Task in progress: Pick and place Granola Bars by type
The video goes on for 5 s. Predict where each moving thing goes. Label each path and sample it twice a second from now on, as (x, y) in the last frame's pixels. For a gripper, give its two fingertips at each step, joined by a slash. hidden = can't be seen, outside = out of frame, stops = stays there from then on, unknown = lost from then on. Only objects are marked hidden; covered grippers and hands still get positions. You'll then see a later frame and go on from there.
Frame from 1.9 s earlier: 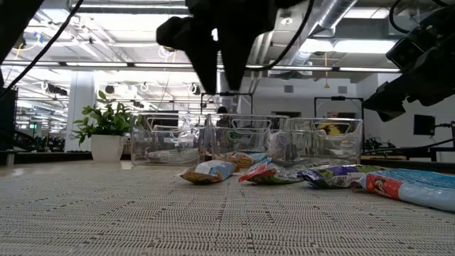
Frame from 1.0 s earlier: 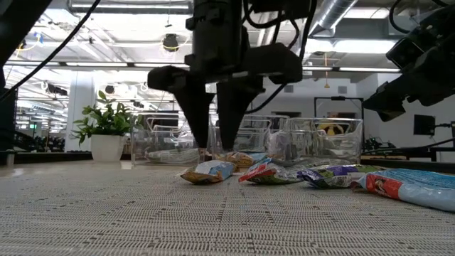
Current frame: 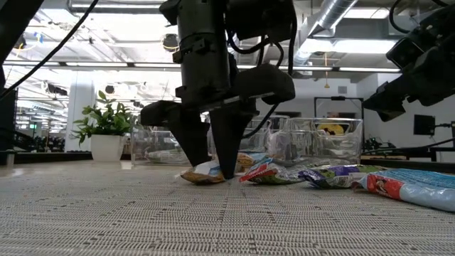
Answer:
light blue and brown granola bar: (209, 171) (223, 126) (236, 80) (231, 61) (228, 66) (236, 99) (245, 131) (250, 151) stops
robot's left gripper: (204, 183)/(225, 182) (222, 166)/(228, 166) (244, 87)/(249, 85) (235, 54)/(239, 53) (230, 52)/(234, 52) (244, 79)/(246, 78) (247, 119)/(247, 119) (244, 120)/(247, 122) (249, 93)/(254, 93) (262, 46)/(273, 35) (272, 17)/outside

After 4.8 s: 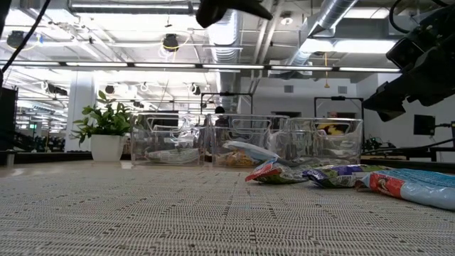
red and green granola bar: (279, 172) (279, 172) (279, 172) (276, 172) (274, 169) (272, 166) (269, 164) (281, 120) (274, 83) (247, 71) (230, 78)
purple and green granola bar: (296, 166) (296, 166) (296, 166) (292, 166) hidden hidden hidden hidden (264, 167) stops
robot's left gripper: (272, 19)/(287, 0) (285, 51)/(303, 31) (294, 110)/(317, 98) (286, 162)/(310, 158) (270, 167)/(291, 167) (265, 166)/(285, 167) (270, 181)/(284, 183) (287, 150)/(291, 150) (271, 88)/(274, 88) (244, 74)/(247, 74) (212, 87)/(214, 87)

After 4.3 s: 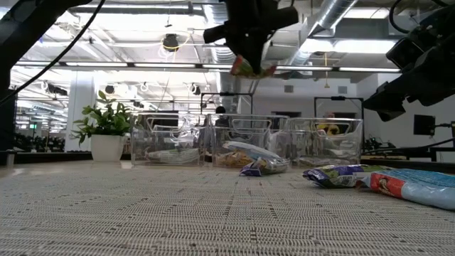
red and green granola bar: (253, 68) (237, 75) (221, 81) (207, 88) (202, 92) (187, 120) (172, 148) (169, 154) stops
robot's left gripper: (252, 74)/(256, 74) (226, 82)/(228, 82) (206, 87)/(208, 88) (203, 91)/(205, 91) (198, 95)/(200, 95) (191, 99)/(193, 99) (173, 106)/(177, 106) (177, 101)/(182, 100) (171, 112)/(176, 111) (189, 88)/(195, 78) (203, 64)/(206, 44)

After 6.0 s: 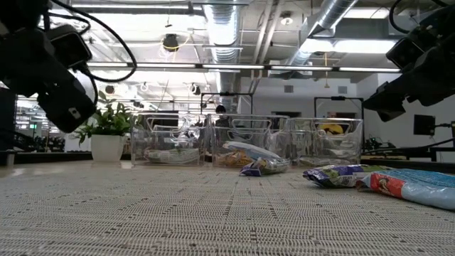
robot's left gripper: (87, 100)/(72, 80) (88, 79)/(68, 66) (107, 56)/(93, 52) (123, 60)/(116, 61) (123, 64)/(117, 64) stops
robot's right gripper: (388, 99)/(366, 112) (388, 99)/(366, 112) (388, 99)/(366, 112) (388, 99)/(366, 112) (388, 99)/(366, 112) (388, 99)/(366, 112) (384, 54)/(372, 86) (383, 17)/(375, 53) (388, 50)/(390, 76) (422, 52)/(433, 85) (428, 84)/(438, 111)

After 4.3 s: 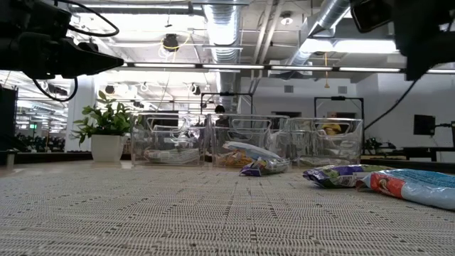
blue and red granola bar: (415, 187) (415, 187) (415, 187) (415, 188) (414, 189) (403, 160) (306, 34) (142, 12) (171, 53) (186, 88) (175, 139)
robot's right gripper: (405, 57)/(414, 85) (437, 66)/(445, 97) (425, 128)/(436, 144) (414, 174)/(433, 178) (414, 200)/(431, 200) (405, 189)/(410, 192) (244, 66)/(252, 79) (142, 14)/(145, 23) (181, 68)/(183, 72) (192, 77)/(194, 81) (191, 73)/(197, 87)

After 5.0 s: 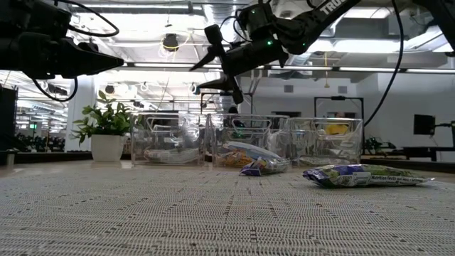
blue and red granola bar: (175, 139) (169, 152) stops
purple and green granola bar: (365, 176) (365, 176) (365, 176) (365, 176) (365, 176) (365, 176) (365, 176) (364, 175) (362, 174) (279, 174) (264, 175)
robot's right gripper: (191, 73)/(197, 87) (181, 60)/(189, 81) outside/(163, 15) outside (417, 109)/(392, 134) (411, 135)/(374, 137) (398, 168)/(360, 162) (414, 189)/(372, 182) (385, 184)/(376, 182) (301, 112)/(298, 115) (251, 58)/(251, 62)

